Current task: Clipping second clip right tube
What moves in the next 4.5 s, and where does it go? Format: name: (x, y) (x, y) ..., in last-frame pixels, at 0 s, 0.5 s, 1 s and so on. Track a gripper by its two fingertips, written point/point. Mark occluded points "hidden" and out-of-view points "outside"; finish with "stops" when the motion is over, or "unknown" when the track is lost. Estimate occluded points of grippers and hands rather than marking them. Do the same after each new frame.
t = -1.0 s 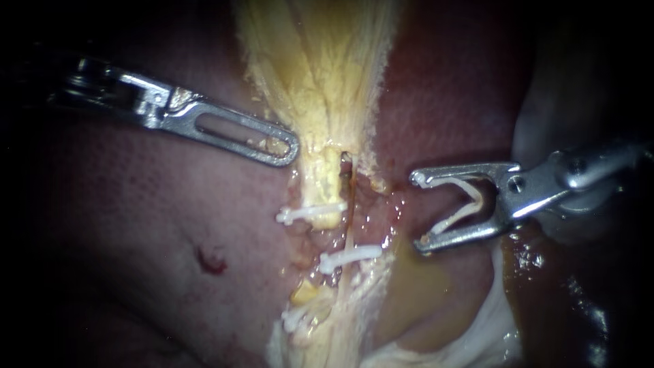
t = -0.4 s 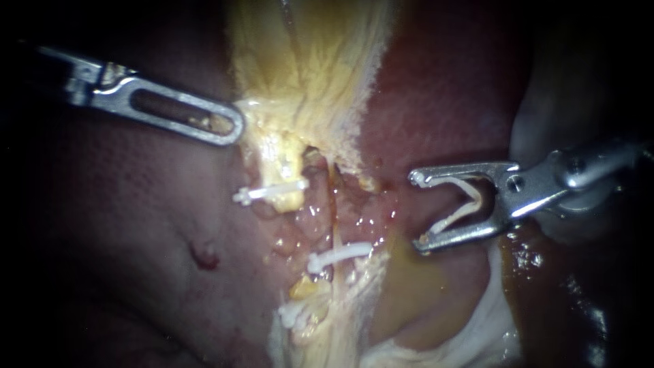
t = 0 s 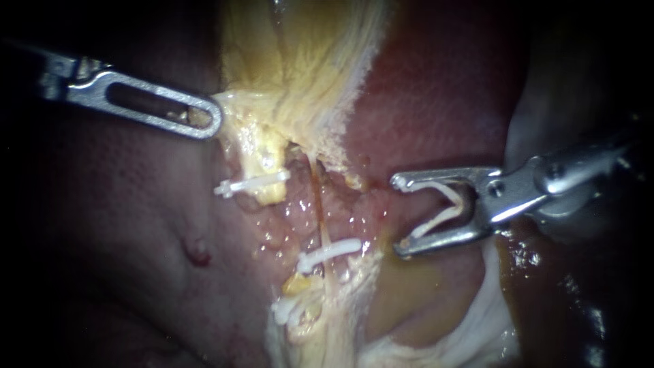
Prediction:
white surgical clip: (432, 209) (384, 226) (363, 232) (338, 241) (329, 249) (327, 260) (326, 266) stops
right gripper: (392, 181)/(396, 250) (350, 204)/(350, 264) (331, 213)/(333, 268) (306, 225)/(310, 279) (294, 234)/(301, 289) (288, 246)/(300, 301) (286, 256)/(299, 306) (285, 262)/(298, 307) (284, 271)/(290, 289) (284, 269)/(288, 279)

